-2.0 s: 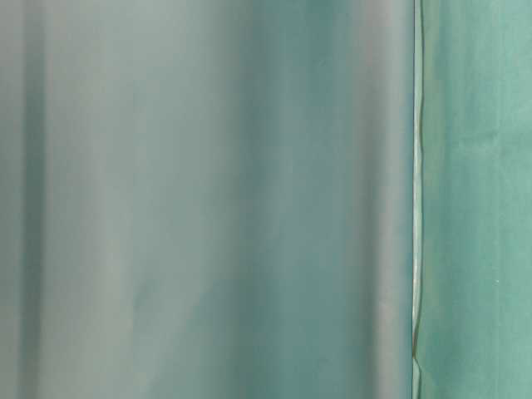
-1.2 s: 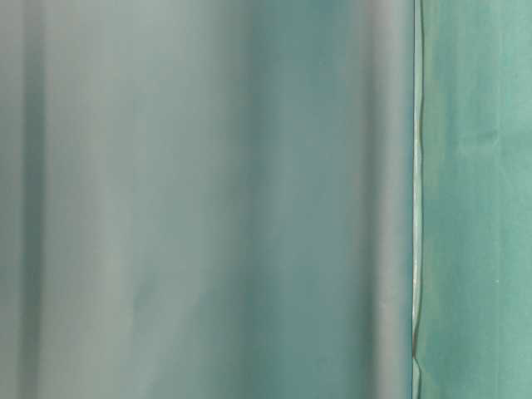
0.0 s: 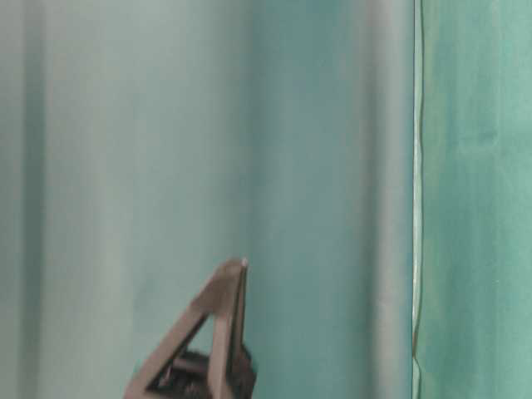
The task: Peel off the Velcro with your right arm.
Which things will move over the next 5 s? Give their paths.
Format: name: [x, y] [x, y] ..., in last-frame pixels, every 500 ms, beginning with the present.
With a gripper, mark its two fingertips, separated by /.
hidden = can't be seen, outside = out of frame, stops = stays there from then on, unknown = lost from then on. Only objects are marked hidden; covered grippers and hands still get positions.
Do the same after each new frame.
left gripper: [239, 261]/[232, 263] [281, 209]/[274, 210] [368, 213]/[354, 205] [445, 201]/[418, 198] [530, 220]/[530, 209] [530, 219]/[530, 205] [530, 219]/[530, 211] [513, 220]/[512, 217] [414, 226]/[411, 222] [314, 232]/[310, 227] [213, 239]/[211, 236]

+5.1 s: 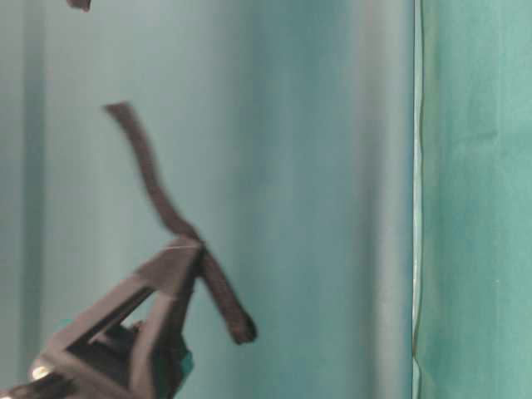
black Velcro strap: [179, 226] [112, 269] [121, 271] [129, 270] [133, 269] [136, 269] [140, 270] [142, 271] stops
left gripper: [193, 240]/[193, 239] [112, 280]/[126, 278] [117, 277]/[131, 276] [128, 274]/[142, 274] [132, 273]/[146, 273] [135, 274]/[149, 273] [138, 275]/[151, 274] stops
right gripper: [81, 8]/[101, 0] [93, 48]/[129, 22] [89, 94]/[134, 83] [77, 127]/[124, 123] [80, 154]/[131, 155] [83, 163]/[128, 165] [85, 167]/[122, 170] [88, 170]/[118, 173] [94, 170]/[124, 172] [100, 170]/[130, 171] [107, 173]/[139, 173]

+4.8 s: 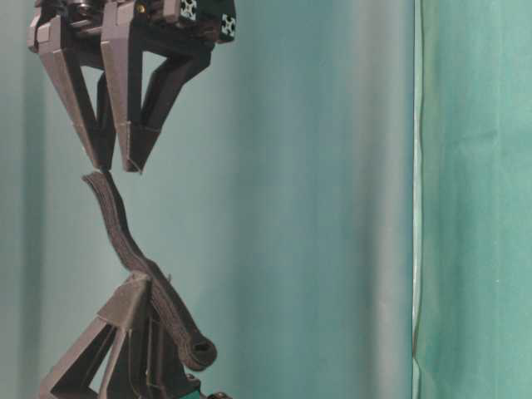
black Velcro strap: [143, 271] [145, 273] [146, 273] [146, 272] [145, 271] [144, 271] [143, 269] [142, 268] [143, 267] [149, 267] [160, 269]
right gripper: [103, 170]/[133, 170] [113, 177]/[149, 178] [116, 178]/[139, 178] [124, 176]/[137, 176] [133, 173]/[147, 173] [136, 172]/[149, 172] [139, 170]/[150, 171] [145, 170]/[154, 172] [156, 183]/[165, 184] [150, 220]/[159, 222] [174, 251]/[183, 254]

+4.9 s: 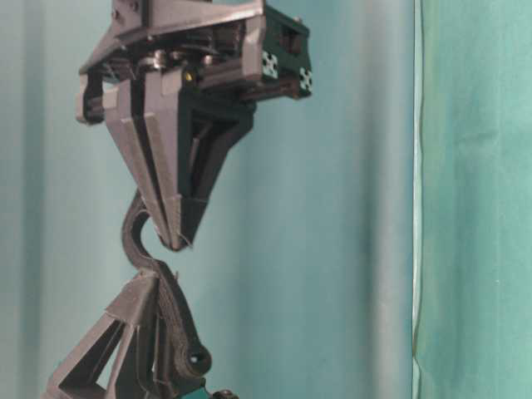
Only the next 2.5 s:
black Velcro strap: [159, 268] [165, 271] [170, 273] [180, 273] [183, 274] [183, 277]
left gripper: [150, 273]/[163, 272] [153, 271]/[166, 271] [155, 270]/[169, 269] [164, 268]/[178, 267] stops
right gripper: [170, 246]/[179, 249] [194, 275]/[204, 278] [218, 304]/[230, 307] [244, 320]/[256, 323] [262, 329]/[274, 332] [283, 333]/[296, 337]

